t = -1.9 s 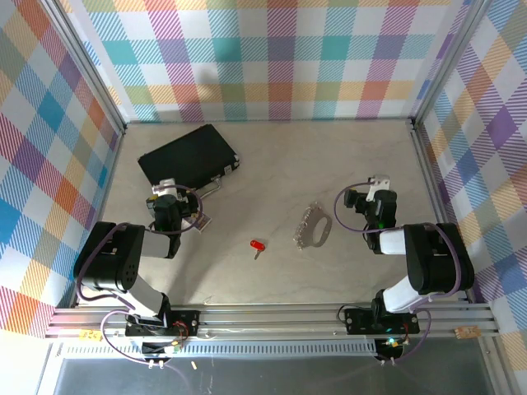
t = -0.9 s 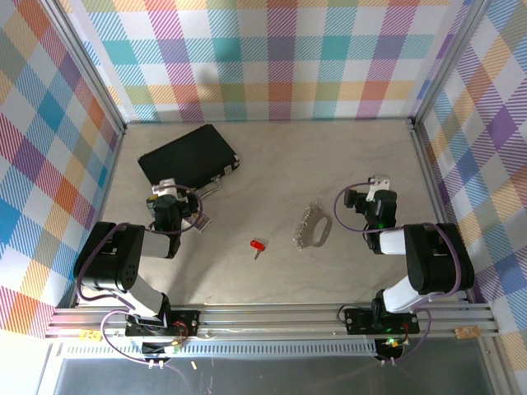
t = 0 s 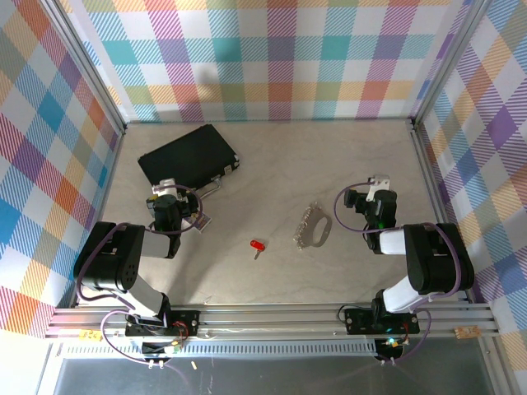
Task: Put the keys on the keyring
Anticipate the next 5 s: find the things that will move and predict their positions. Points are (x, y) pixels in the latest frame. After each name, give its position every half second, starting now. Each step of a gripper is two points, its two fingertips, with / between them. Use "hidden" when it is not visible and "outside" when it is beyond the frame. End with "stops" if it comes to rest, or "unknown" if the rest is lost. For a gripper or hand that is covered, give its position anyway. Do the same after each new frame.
robot's left gripper: (159, 196)/(187, 191) (159, 196)/(187, 191) (159, 196)/(187, 191) (159, 196)/(187, 191) (159, 196)/(187, 191) (156, 191)/(184, 186) (169, 187)/(197, 180) (224, 216)/(250, 220) (259, 235)/(280, 247) (276, 236)/(294, 251) (278, 235)/(296, 251)
robot's right gripper: (353, 188)/(381, 190) (353, 188)/(381, 190) (353, 188)/(381, 190) (353, 188)/(381, 190) (352, 189)/(380, 191) (351, 182)/(379, 183) (349, 184)/(376, 191) (325, 208)/(350, 213) (320, 204)/(339, 207) (322, 199)/(333, 202) (319, 204)/(327, 206)

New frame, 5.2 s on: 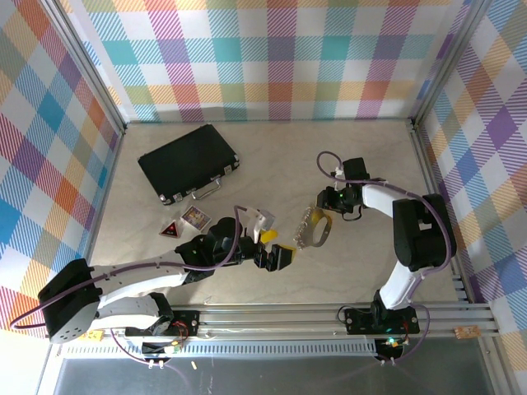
metal keyring holder plate: (313, 226) (313, 226) (313, 226) (313, 226) (312, 224) (309, 218) (304, 231) (299, 248) (294, 266) (284, 258) (274, 251)
robot's left gripper: (278, 235)/(295, 251) (277, 234)/(295, 250) (277, 233)/(294, 250) (276, 233)/(293, 249) (275, 233)/(291, 250) (272, 231)/(288, 250) (266, 228)/(274, 254) (260, 233)/(262, 254) (267, 238)/(267, 253) (273, 232)/(274, 249) (278, 229)/(279, 241)
robot's right gripper: (319, 204)/(326, 206) (318, 203)/(323, 204) (319, 205)/(322, 205) (320, 204)/(321, 205) (320, 205)/(320, 205) (313, 195)/(313, 195) (293, 198)/(293, 198) (288, 231)/(288, 230) (285, 246)/(285, 246) (283, 238)/(283, 238) (283, 235)/(283, 235)

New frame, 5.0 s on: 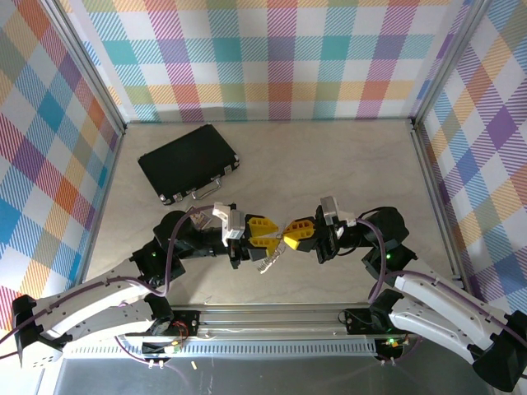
metal keyring holder plate: (274, 251) (276, 239) (283, 246) (280, 257) (276, 259) (273, 261) (271, 263) (271, 264) (273, 257) stops
robot's left gripper: (278, 229)/(279, 241) (280, 234)/(280, 235) (278, 236)/(278, 237) (273, 237)/(273, 238) (268, 242)/(268, 242) (267, 244)/(267, 245) (259, 241)/(261, 252) (262, 241)/(263, 255) (266, 241)/(266, 253) (272, 243)/(272, 250) (271, 246)/(271, 247)
robot's right gripper: (283, 235)/(283, 235) (283, 234)/(283, 233) (293, 242)/(293, 226) (284, 249)/(285, 234) (274, 248)/(275, 237) (271, 246)/(271, 244) (276, 247)/(276, 246) (274, 246)/(274, 245) (275, 246)/(275, 245) (275, 247)/(275, 246) (276, 253)/(275, 241)

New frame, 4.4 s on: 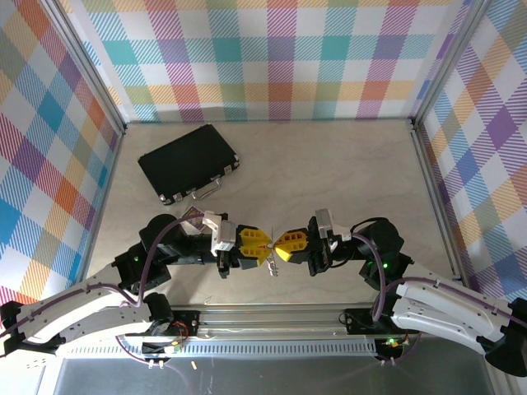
metal keyring holder plate: (272, 254) (272, 257) (272, 259) (273, 259) (271, 258) (269, 263) (270, 262) (269, 263) (269, 260) (263, 264) (248, 258)
robot's left gripper: (271, 242)/(271, 251) (272, 246)/(272, 247) (272, 245)/(272, 245) (272, 246)/(273, 247) (271, 247)/(271, 248) (264, 243)/(266, 255) (266, 243)/(266, 256) (267, 246)/(267, 253) (267, 250)/(267, 251) (263, 246)/(263, 246) (251, 239)/(251, 240)
robot's right gripper: (275, 247)/(275, 246) (276, 250)/(275, 244) (279, 250)/(280, 238) (277, 249)/(277, 244) (275, 247)/(275, 247) (274, 252)/(274, 251) (273, 251)/(273, 251) (272, 251)/(272, 251) (270, 252)/(270, 251) (275, 261)/(274, 238) (274, 227)/(287, 212)

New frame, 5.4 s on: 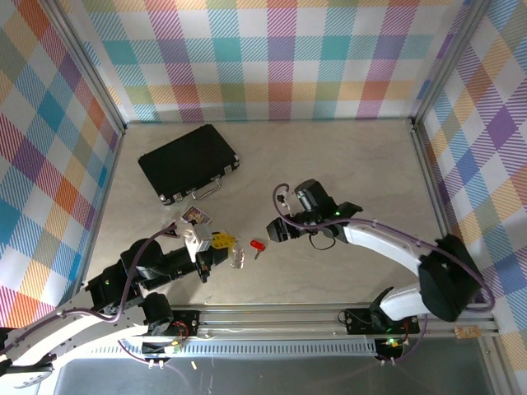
metal keyring holder plate: (236, 253) (235, 252) (244, 258) (244, 260) (233, 257) (240, 259) (248, 265) stops
key with red tag: (258, 248) (258, 248) (258, 248) (258, 248) (263, 253) (288, 265) stops
robot's left gripper: (235, 240)/(236, 240) (229, 242)/(230, 242) (234, 245)/(234, 246) (234, 244)/(234, 244) (234, 244)/(234, 245) (237, 246)/(237, 247) (240, 248)/(240, 249) stops
robot's right gripper: (269, 232)/(282, 227) (260, 252)/(270, 249) (256, 244)/(263, 243) (261, 245)/(264, 244) (269, 244)/(269, 244) (293, 256)/(294, 255) (295, 258)/(307, 254) (295, 251)/(306, 250) (291, 256)/(299, 256) (292, 259)/(298, 259) (294, 259)/(296, 259)

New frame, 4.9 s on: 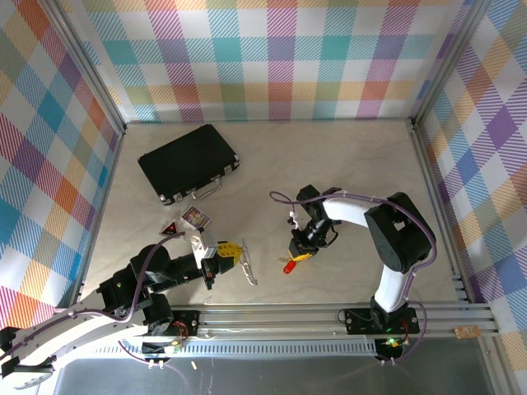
robot's right gripper: (293, 259)/(296, 259) (295, 259)/(295, 259) (297, 259)/(297, 259) (293, 255)/(304, 254) (293, 243)/(306, 243) (293, 257)/(303, 258) (294, 257)/(301, 257) (293, 256)/(298, 257) (295, 256)/(297, 256) (296, 253)/(296, 253) (286, 249)/(286, 249)

